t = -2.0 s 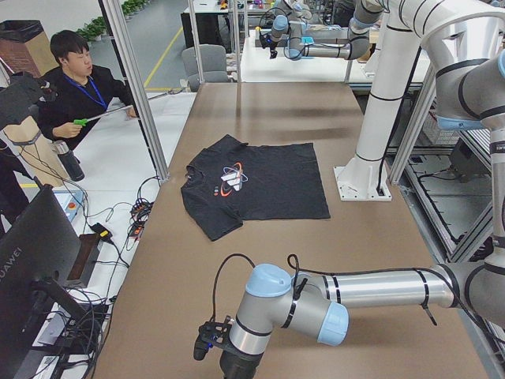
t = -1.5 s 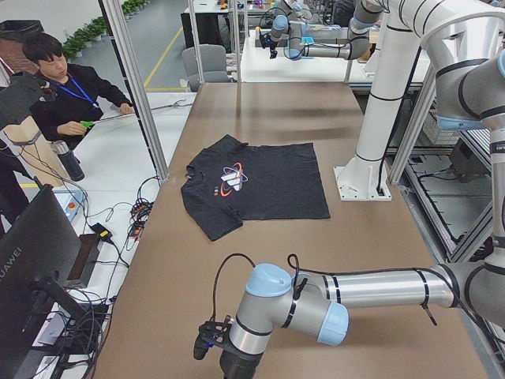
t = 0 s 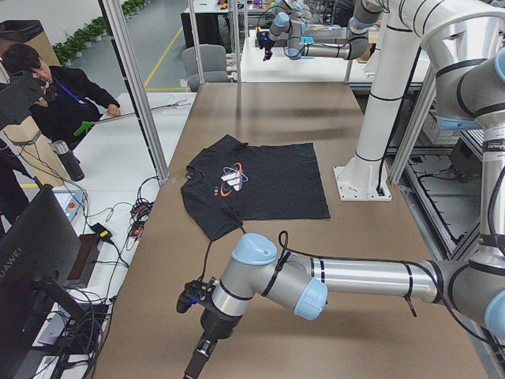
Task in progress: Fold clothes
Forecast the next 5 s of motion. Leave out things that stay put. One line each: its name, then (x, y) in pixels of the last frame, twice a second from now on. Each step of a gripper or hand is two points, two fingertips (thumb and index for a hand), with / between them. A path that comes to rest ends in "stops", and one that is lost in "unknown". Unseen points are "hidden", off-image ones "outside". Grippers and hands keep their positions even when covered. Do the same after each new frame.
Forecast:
green-handled reacher tool: (133, 114) (133, 113) (134, 113) (134, 113) (133, 113) (132, 113) (129, 108) (127, 103) (121, 113) (115, 126) (108, 139)
left gripper: (184, 377)/(192, 377) (180, 334)/(188, 336) (176, 291)/(183, 294) (175, 253)/(182, 257) (188, 248)/(195, 251) (202, 242)/(207, 244) (204, 231)/(208, 233) (206, 220)/(208, 222) (211, 206)/(213, 208) (216, 192)/(218, 193) (222, 177)/(224, 178)
right gripper: (263, 60)/(267, 60) (253, 78)/(257, 78) (242, 96)/(247, 96) (234, 112)/(238, 112) (234, 117)/(238, 117) (234, 122)/(238, 122) stops
hand on the left: outside outside outside (89, 124)/(92, 127) (88, 128)/(89, 131) (87, 132)/(85, 136) stops
hand on the right: (109, 113)/(115, 116) (108, 113)/(114, 116) (108, 113)/(114, 116) (106, 114)/(111, 117) (96, 116)/(100, 120) (87, 118)/(89, 124) (82, 117)/(83, 122) (78, 115)/(77, 120) (79, 114)/(79, 120) (82, 112)/(82, 119) (84, 110)/(85, 118)

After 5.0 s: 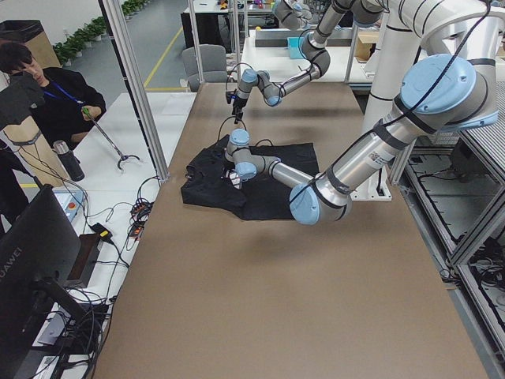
right gripper: (234, 123)/(238, 123) (231, 129)/(234, 129) (228, 133)/(232, 133) (226, 135)/(230, 135) (226, 136)/(229, 136) (226, 136)/(229, 136) (225, 136)/(227, 136) (222, 135)/(225, 136) (219, 138)/(221, 139) (218, 143)/(221, 144) (223, 146)/(225, 147)

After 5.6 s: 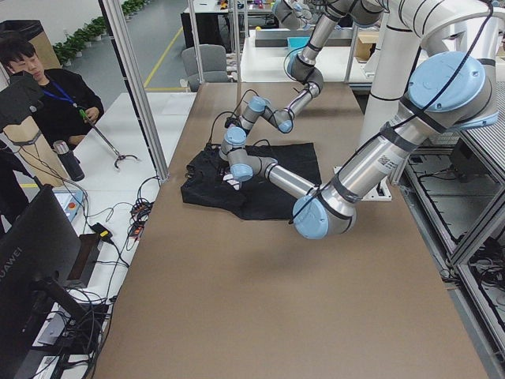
left gripper: (220, 178)/(225, 180) (260, 188)/(265, 190) (300, 198)/(305, 200) (319, 209)/(324, 210) (328, 217)/(332, 218) (329, 219)/(333, 221) (328, 219)/(333, 221) (328, 217)/(332, 219) (327, 216)/(331, 218) stops
right gripper: (228, 149)/(231, 150) (258, 147)/(262, 147) (288, 144)/(293, 145) (300, 142)/(304, 143) (303, 141)/(307, 142) stops
hand on the right: (84, 113)/(85, 122) (84, 113)/(86, 122) (84, 113)/(86, 122) (84, 113)/(86, 122) (84, 113)/(86, 122) (84, 113)/(86, 122) (84, 113)/(86, 122) (84, 113)/(87, 122) (72, 96)/(71, 98) (57, 75)/(53, 70) (52, 73)/(47, 66)

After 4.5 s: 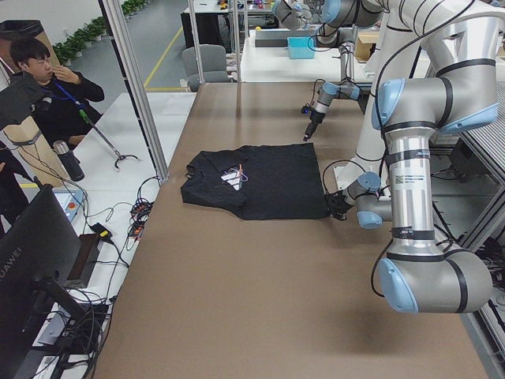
black printed T-shirt: (258, 182) (258, 182) (257, 182) (257, 181) (256, 179) (253, 176) (258, 174) (282, 177) (288, 178) (282, 179) (278, 180)
left gripper: (327, 216)/(330, 217) (327, 214)/(329, 215) (325, 208)/(327, 209) (323, 202)/(326, 203) (321, 195)/(323, 196) (314, 183)/(316, 184) (313, 175)/(315, 176) (328, 174)/(331, 175) (314, 174)/(316, 174) (283, 178)/(286, 179) (259, 188)/(262, 189)
right gripper: (303, 141)/(307, 141) (304, 142)/(306, 142) (306, 140)/(308, 140) (308, 139)/(311, 139) (309, 135)/(312, 135) (305, 125)/(307, 125) (306, 115)/(309, 115) (323, 108)/(326, 108) (314, 108)/(316, 108) (294, 115)/(296, 115) (281, 124)/(284, 124)
hand on the right: (56, 74)/(52, 68) (53, 74)/(48, 66) (66, 86)/(64, 85) (79, 99)/(79, 104) (90, 108)/(91, 118) (89, 101)/(89, 108) (88, 97)/(87, 102) (86, 98)/(83, 104) (86, 104)/(85, 112) (87, 110)/(87, 120) (86, 112)/(87, 121)

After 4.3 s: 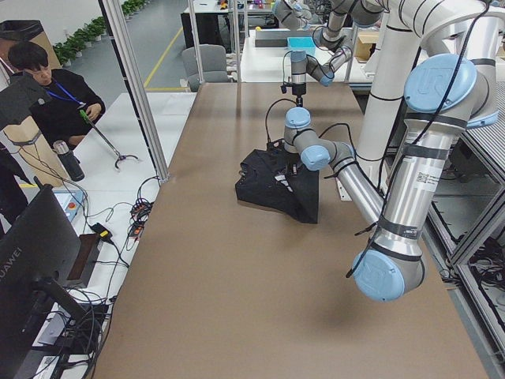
black printed T-shirt: (284, 178) (280, 180) (275, 181) (273, 182) (272, 184) (271, 184) (271, 184) (270, 185) (269, 185) (266, 185) (255, 183)
left gripper: (294, 174)/(296, 174) (269, 184)/(272, 185) (245, 194)/(248, 195) (242, 202)/(246, 203) (253, 207)/(257, 208) (270, 219)/(275, 220) (289, 233)/(295, 234) (287, 231)/(291, 233) (284, 230)/(287, 231) (274, 226)/(277, 227) (234, 214)/(236, 214)
right gripper: (299, 111)/(301, 111) (286, 120)/(289, 120) (274, 129)/(276, 129) (268, 131)/(271, 131) stops

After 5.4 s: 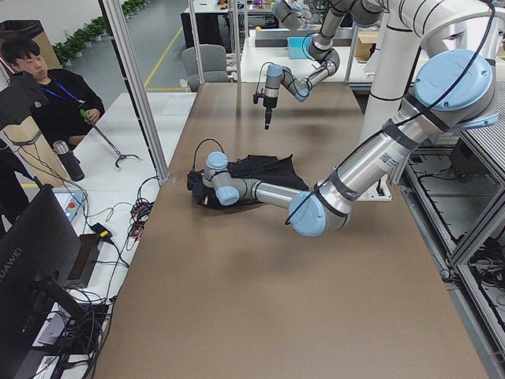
black printed T-shirt: (248, 182) (242, 183) (238, 185) (238, 185) (238, 185) (238, 185) (238, 185) (239, 184) (242, 181) stops
left gripper: (204, 205)/(207, 205) (192, 198)/(195, 199) (180, 193)/(185, 194) (184, 195)/(189, 197) (188, 198)/(193, 199) (191, 201)/(195, 203) (192, 206)/(197, 207) (194, 209)/(198, 210) (194, 210)/(200, 211) stops
right gripper: (264, 130)/(268, 130) (263, 131)/(267, 131) (262, 134)/(266, 134) (259, 147)/(263, 147) (255, 160)/(259, 160) (256, 164)/(260, 164) (260, 165)/(263, 165) (263, 163)/(265, 163) (266, 158)/(269, 158) (269, 157)/(272, 157) (272, 159)/(275, 159)

